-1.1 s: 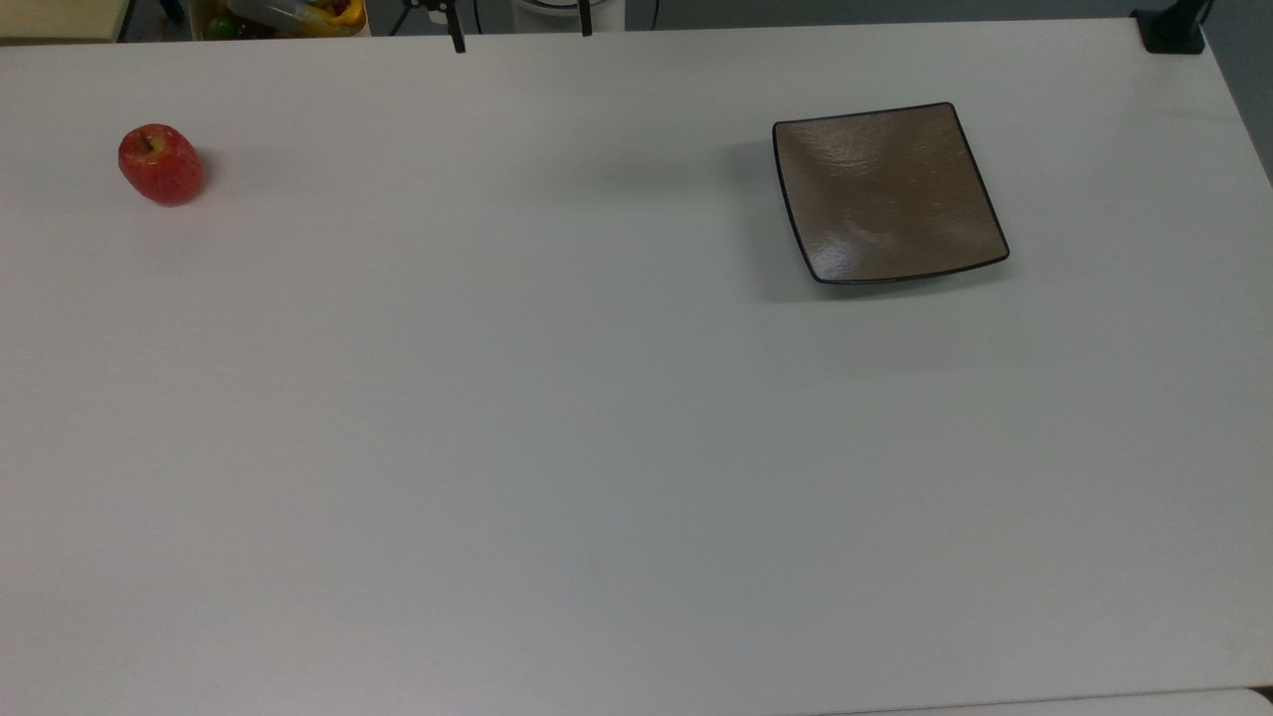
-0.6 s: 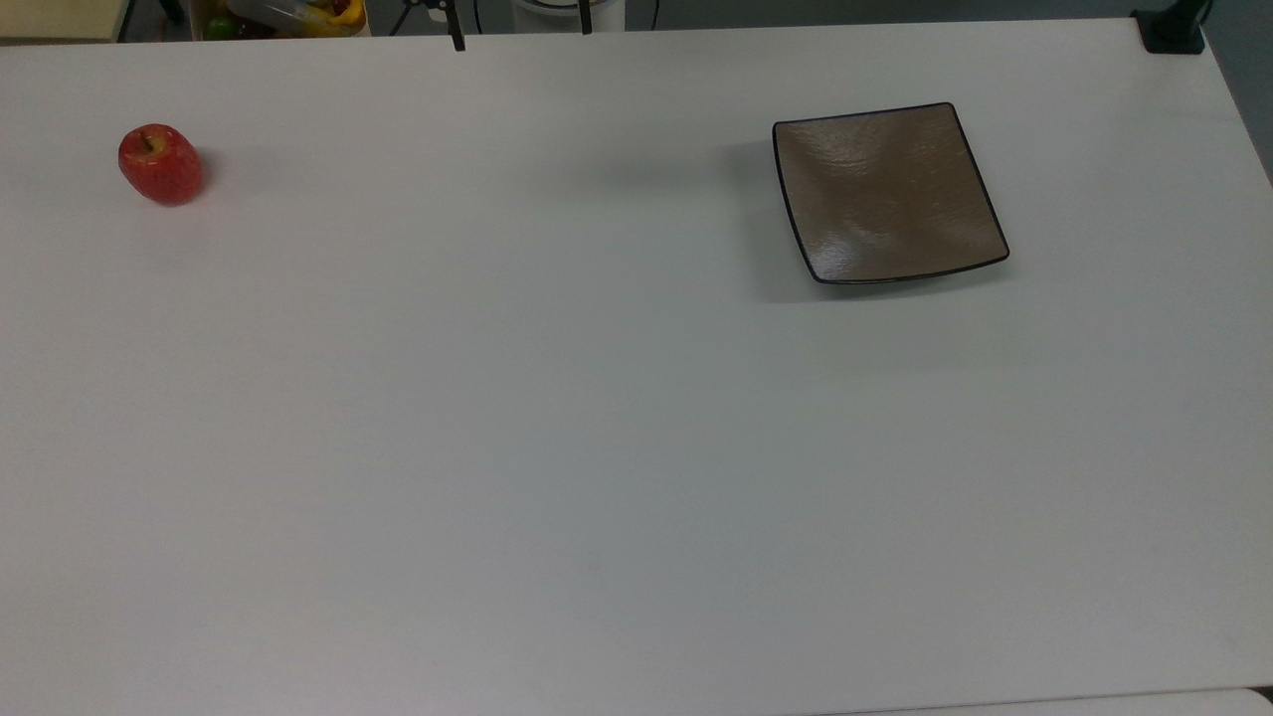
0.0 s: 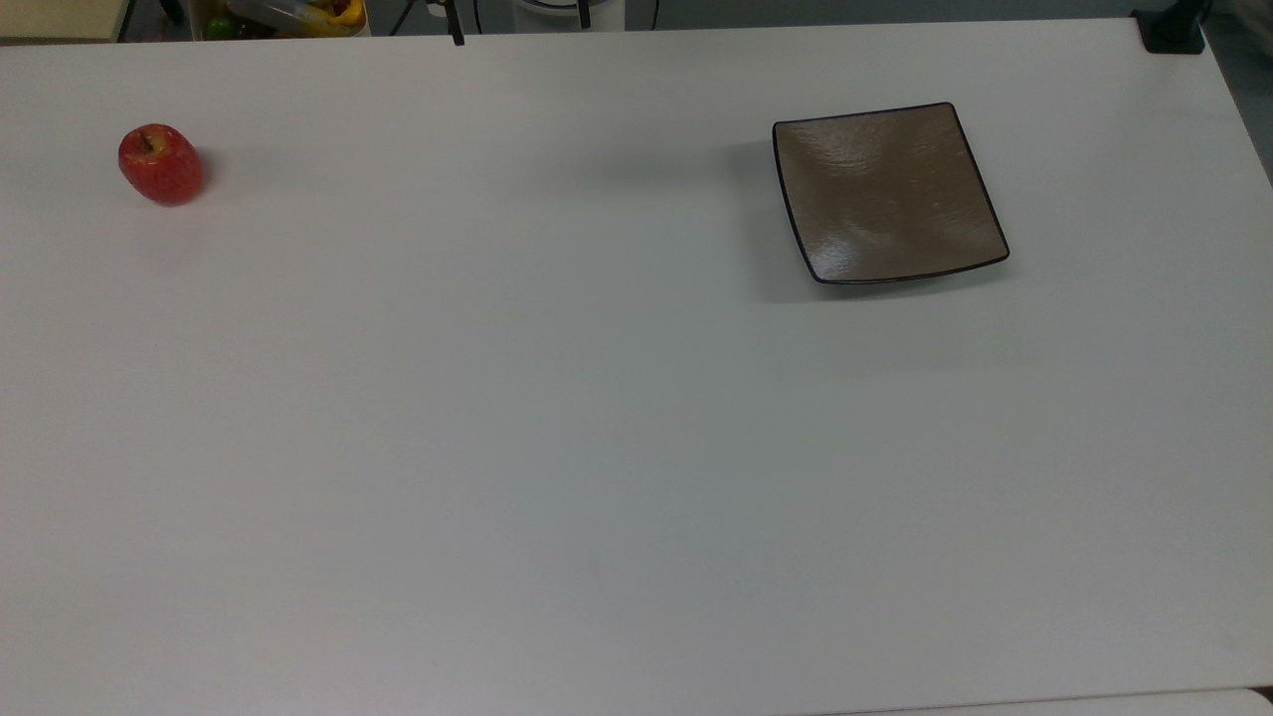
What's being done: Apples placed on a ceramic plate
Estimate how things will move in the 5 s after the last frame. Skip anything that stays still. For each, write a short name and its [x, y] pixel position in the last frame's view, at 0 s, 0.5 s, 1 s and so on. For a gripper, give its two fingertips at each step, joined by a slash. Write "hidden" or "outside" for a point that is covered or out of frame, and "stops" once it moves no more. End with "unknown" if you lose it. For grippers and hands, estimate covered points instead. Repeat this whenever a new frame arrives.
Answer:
red apple: [161, 165] [161, 165] [161, 165] [161, 165] [161, 165] [161, 165] [161, 165] [161, 165] [166, 164] [157, 151] [138, 105]
gripper: [465, 38]/[579, 23] [466, 30]/[577, 11] [405, 29]/outside outside [83, 34]/[196, 34] [86, 118]/[184, 121] [108, 150]/[199, 152] [114, 155]/[202, 156] [131, 163]/[212, 162] [131, 163]/[201, 163] [98, 112]/[176, 113]

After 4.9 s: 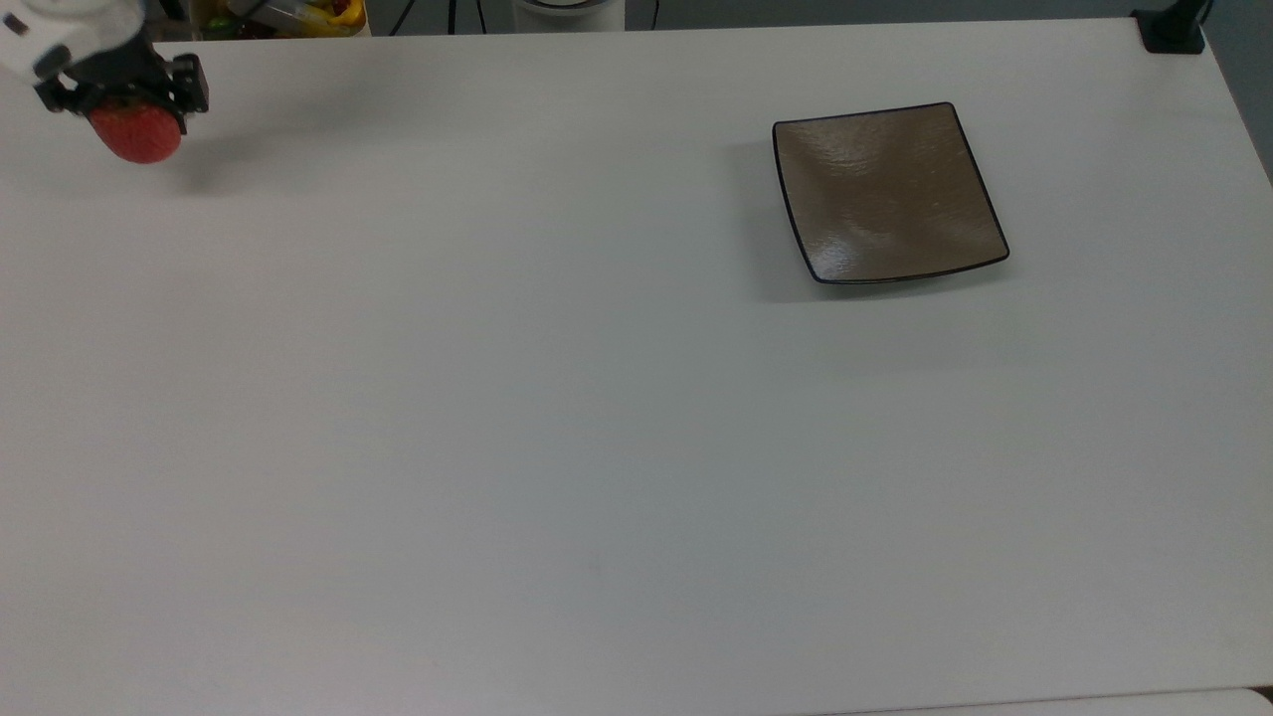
red apple: [133, 121] [166, 42] [326, 7] [563, 18] [809, 84] [889, 174] [896, 188] [897, 195] stops
gripper: [103, 124]/[179, 124] [131, 52]/[217, 45] [273, 8]/outside [522, 38]/[605, 16] [769, 95]/[841, 73] [845, 188]/[909, 171] [852, 202]/[908, 184] [852, 206]/[916, 186] [854, 205]/[925, 184] [843, 150]/[928, 135] outside

